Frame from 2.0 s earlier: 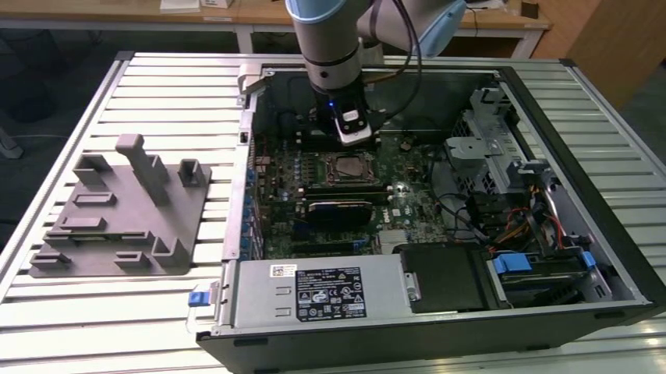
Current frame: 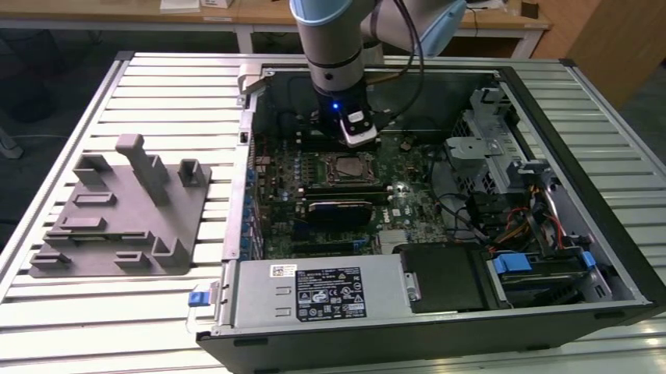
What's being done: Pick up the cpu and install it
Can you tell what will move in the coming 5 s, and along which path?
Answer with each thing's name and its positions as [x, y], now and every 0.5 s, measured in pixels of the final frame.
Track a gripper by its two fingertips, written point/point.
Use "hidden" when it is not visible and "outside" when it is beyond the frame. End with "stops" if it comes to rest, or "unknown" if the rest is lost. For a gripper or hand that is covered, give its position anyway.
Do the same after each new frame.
gripper: [352, 150]/[351, 150] [352, 149]/[351, 149] [352, 148]/[352, 148] [352, 145]/[352, 145] [353, 142]/[352, 142] [353, 142]/[352, 142] [353, 143]/[353, 143] [353, 147]/[353, 147] [353, 153]/[353, 153] [353, 159]/[352, 159] [352, 165]/[352, 165]

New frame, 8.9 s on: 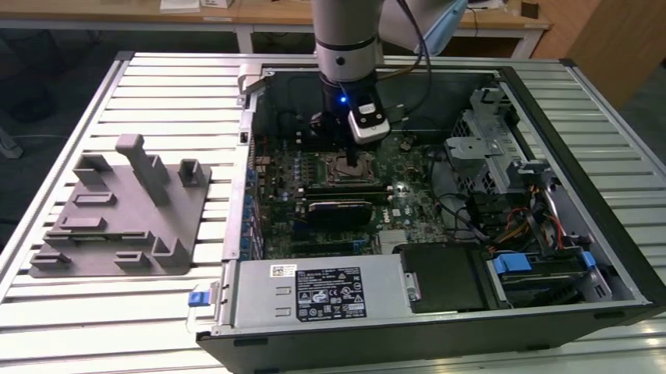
gripper: [352, 162]/[352, 162] [352, 160]/[352, 160] [353, 161]/[352, 161] [354, 164]/[353, 164] [354, 167]/[354, 167] [355, 169]/[354, 169] [355, 171]/[355, 171] [356, 173]/[355, 173] [355, 175]/[355, 175] stops

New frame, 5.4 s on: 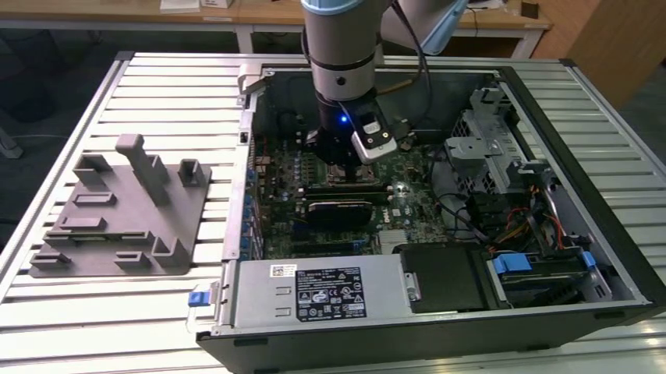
gripper: [350, 179]/[349, 179] [350, 182]/[349, 182] [349, 183]/[348, 183] [346, 183]/[346, 183] [342, 183]/[342, 183] [338, 183]/[337, 183] [334, 183]/[334, 183] [331, 182]/[331, 182] [329, 182]/[328, 182] stops

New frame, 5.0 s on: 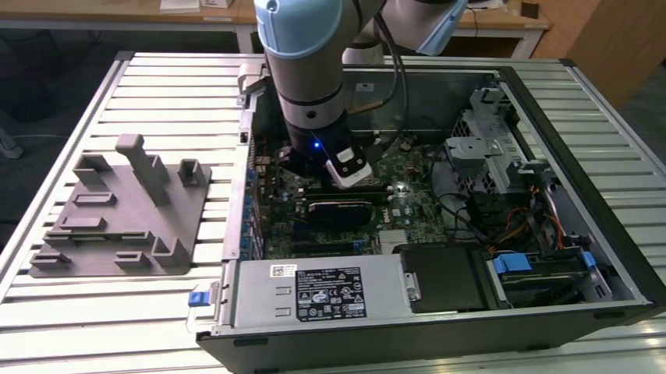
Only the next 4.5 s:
gripper: [326, 185]/[326, 185] [325, 184]/[325, 184] [324, 183]/[324, 183] [323, 182]/[322, 182] [322, 180]/[322, 180] [322, 180]/[321, 180] [322, 179]/[321, 179] [322, 175]/[322, 175] [322, 169]/[322, 169] [323, 165]/[322, 165]

